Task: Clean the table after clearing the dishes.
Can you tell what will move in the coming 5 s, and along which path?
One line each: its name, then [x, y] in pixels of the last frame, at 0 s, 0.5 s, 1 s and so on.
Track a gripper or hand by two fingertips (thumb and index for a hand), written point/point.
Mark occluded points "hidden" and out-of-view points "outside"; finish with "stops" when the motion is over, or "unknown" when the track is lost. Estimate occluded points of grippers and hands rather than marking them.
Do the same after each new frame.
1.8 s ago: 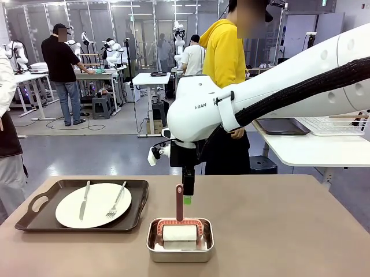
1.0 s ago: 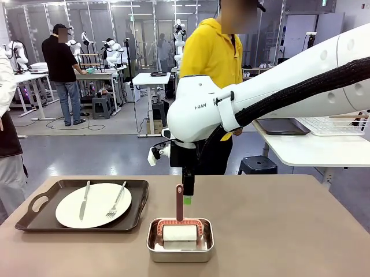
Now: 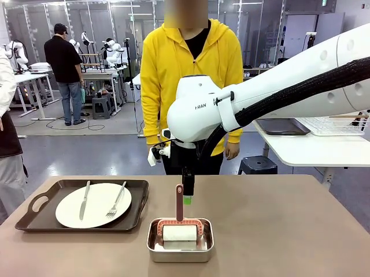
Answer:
dark brown tray: [86, 205] [86, 205] [86, 205] [86, 205] [86, 205] [86, 205] [86, 205] [86, 205] [87, 204] [89, 203] [137, 185]
white plate: [94, 205] [94, 205] [94, 205] [94, 205] [94, 205] [94, 205] [94, 205] [94, 205] [95, 204] [96, 203] [143, 184]
silver knife: [84, 200] [84, 200] [84, 200] [84, 200] [84, 200] [84, 200] [84, 200] [85, 200] [86, 200] [87, 199] [132, 183]
silver fork: [117, 201] [117, 201] [117, 201] [117, 201] [117, 201] [117, 201] [117, 201] [117, 200] [118, 200] [119, 199] [159, 180]
hand on the left: [157, 157]/[154, 162] [171, 159]/[168, 164] [168, 161]/[166, 166] [150, 165]/[147, 170] [150, 167]/[147, 172] [149, 169]/[146, 174] [149, 170]/[146, 175] [136, 171]/[132, 176] [103, 176]/[96, 180] [71, 180]/[61, 183] [104, 171]/[97, 175]
hand on the right: [227, 154]/[228, 159] [231, 166]/[232, 171] [232, 164]/[234, 170] [210, 167]/[212, 173] [209, 169]/[211, 174] [209, 170]/[211, 175] [210, 170]/[212, 175] [201, 172]/[203, 177] [176, 177]/[180, 183] [152, 182]/[156, 189] [177, 166]/[182, 172]
robot's right gripper: [187, 187]/[186, 204] [184, 169]/[176, 175] [223, 168]/[222, 154] [259, 164]/[267, 142] [321, 165]/[330, 143] outside outside stops

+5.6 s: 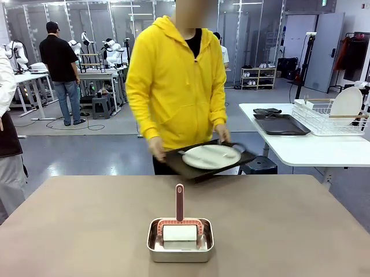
dark brown tray: [208, 159] [272, 126] [279, 118] [281, 121] stops
white plate: [212, 156] [269, 123] [276, 116] [278, 118] [279, 122] stops
silver knife: [198, 159] [264, 127] [276, 119] [277, 121] [279, 123] [279, 123] [279, 123] [279, 123] [277, 121] [273, 112] [271, 102]
silver fork: [218, 152] [267, 120] [271, 112] [272, 115] [275, 120] stops
dark gray cloth: [267, 112] [267, 112] [267, 112] [267, 112] [267, 112] [267, 112] [266, 112] [263, 103] [265, 96] [275, 96] [281, 100]
hand on the left: [164, 157]/[160, 162] [249, 136]/[243, 138] [273, 128]/[267, 131] [277, 130]/[270, 133] [276, 132]/[269, 135] [254, 142]/[248, 146] [267, 128]/[262, 131] [280, 122]/[276, 125] [283, 119]/[278, 122] [282, 107]/[278, 111] [277, 99]/[275, 104]
hand on the right: [221, 140]/[227, 144] [247, 114]/[254, 114] [249, 107]/[254, 108] outside outside [258, 106]/[264, 105] outside outside outside outside [277, 93]/[286, 90]
robot's left gripper: outside outside outside [82, 113]/[84, 115] [140, 156]/[142, 146] [151, 183]/[153, 169] [153, 185]/[155, 172] [170, 188]/[174, 173] [179, 183]/[182, 172] [182, 188]/[185, 179] [181, 200]/[184, 191]

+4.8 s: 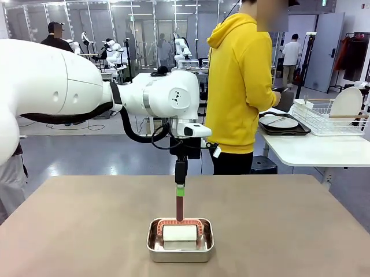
pink lint roller: [180, 219] [180, 219] [180, 219] [180, 219] [180, 219] [180, 219] [179, 207] [173, 189] [169, 182] [167, 178] [158, 178]
silver knife: [271, 102] hidden hidden [272, 89] [273, 88] [278, 85] [299, 85] [305, 97] [306, 101] [306, 103] [306, 104]
dark gray cloth: [282, 100] [280, 99] [277, 98] [276, 94] [277, 93] [275, 87] hidden hidden hidden hidden hidden
hand on the left: [279, 98]/[277, 103] [275, 100]/[272, 104] [273, 96]/[271, 101] [273, 91]/[270, 97] [274, 90]/[271, 96] [278, 88]/[277, 93] [298, 83]/[299, 88] [309, 89]/[314, 90] [299, 100]/[302, 101] [286, 113]/[284, 114] [277, 115]/[273, 118]
hand on the right: [277, 93]/[286, 90] outside outside [271, 87]/[278, 86] [271, 86]/[278, 86] [267, 81]/[274, 79] outside outside outside outside outside
robot's left gripper: [182, 196]/[184, 187] [182, 204]/[184, 195] [184, 209]/[185, 200] [179, 209]/[180, 202] [180, 207]/[180, 205] [181, 207]/[182, 205] [180, 196]/[180, 194] [169, 169]/[168, 166] [171, 174]/[170, 172] [173, 170]/[171, 168] [148, 161]/[145, 162]

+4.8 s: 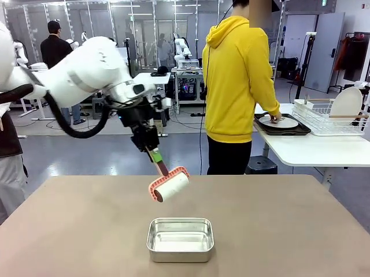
pink lint roller: [166, 175] [146, 181] [131, 186] [130, 188] [129, 195] [126, 203] [123, 205] [118, 205] [111, 205] [95, 205] [76, 205]
silver fork: [276, 121] [274, 108] [273, 97] [274, 94] [274, 92] [274, 90] [276, 87] [286, 90] [301, 97] [305, 102] [306, 105]
dark gray cloth: hidden hidden [270, 102] [270, 99] [271, 96] [271, 95] [271, 92] hidden hidden hidden hidden
hand on the left: [277, 120]/[273, 122] [276, 107]/[272, 111] [274, 96]/[271, 102] [275, 93]/[273, 99] [275, 91]/[272, 96] [275, 89]/[272, 95] [278, 87]/[277, 92] [287, 87]/[287, 92] [300, 90]/[300, 95] [293, 110]/[291, 114] [287, 124]/[283, 128]
robot's left gripper: [160, 161]/[157, 162] [132, 168]/[129, 170] [119, 179]/[116, 182] [120, 180]/[117, 183] [120, 188]/[117, 191] [117, 196]/[113, 199] [114, 199]/[111, 202] [113, 199]/[110, 203] [105, 199]/[102, 203] [88, 199]/[85, 202] [66, 198]/[63, 201]

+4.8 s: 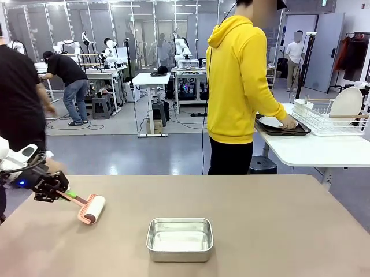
pink lint roller: [84, 205] [62, 205] [43, 204] [23, 203] [18, 197] [13, 177] [12, 173] [12, 173] [13, 174] [39, 153] [86, 153]
white plate: [278, 122] [277, 119] [273, 107] [273, 105] [273, 106] [275, 105] [285, 101] [316, 82] [327, 95] [333, 105] [336, 107]
dark gray cloth: hidden [268, 123] [276, 98] [274, 98] [285, 95] [286, 94] [272, 105] [267, 105] [262, 103] [259, 105] [262, 100]
hand on the left: [286, 125]/[283, 129] [289, 122]/[283, 128] [279, 104]/[275, 109] [278, 101]/[273, 106] [276, 101]/[272, 106] [278, 100]/[274, 106] [286, 94]/[285, 100] [317, 76]/[317, 82] [334, 83]/[334, 91] [341, 97]/[347, 99] [306, 109]/[313, 109]
robot's left gripper: [76, 199]/[72, 202] [53, 197]/[50, 201] [34, 196]/[30, 199] [12, 194]/[7, 196] [11, 192]/[6, 195] [4, 166]/outside [5, 163]/outside [5, 163]/outside [5, 163]/outside [27, 146]/[21, 146] [88, 134]/[86, 131]

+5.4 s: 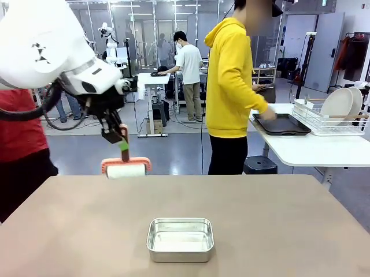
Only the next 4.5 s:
pink lint roller: [126, 158] [138, 171] [150, 185] [161, 197] [169, 209] [176, 217] [181, 221] stops
dark gray cloth: [265, 94] [265, 100] [265, 106] [265, 110] stops
hand on the left: [271, 118]/[276, 118] [259, 126]/[260, 127] [247, 134]/[244, 136] [238, 139]/[233, 142] [245, 135]/[240, 138] [226, 141]/[221, 145] outside outside outside outside
hand on the right: [258, 89]/[267, 86] [258, 95]/[264, 93] [257, 101]/[262, 100] [256, 106]/[261, 105] outside [231, 128]/[232, 132] [223, 140]/[224, 144] [218, 154]/[218, 159] [221, 166]/[222, 171] [223, 170]/[225, 175]
robot's left gripper: [122, 146]/[122, 141] [147, 174]/[148, 169] [147, 175]/[148, 170] [162, 185]/[163, 180] [173, 200]/[174, 195] [177, 206]/[178, 202] [184, 211]/[185, 207] [185, 210]/[185, 206] [185, 211]/[185, 205] [183, 215]/[184, 203]

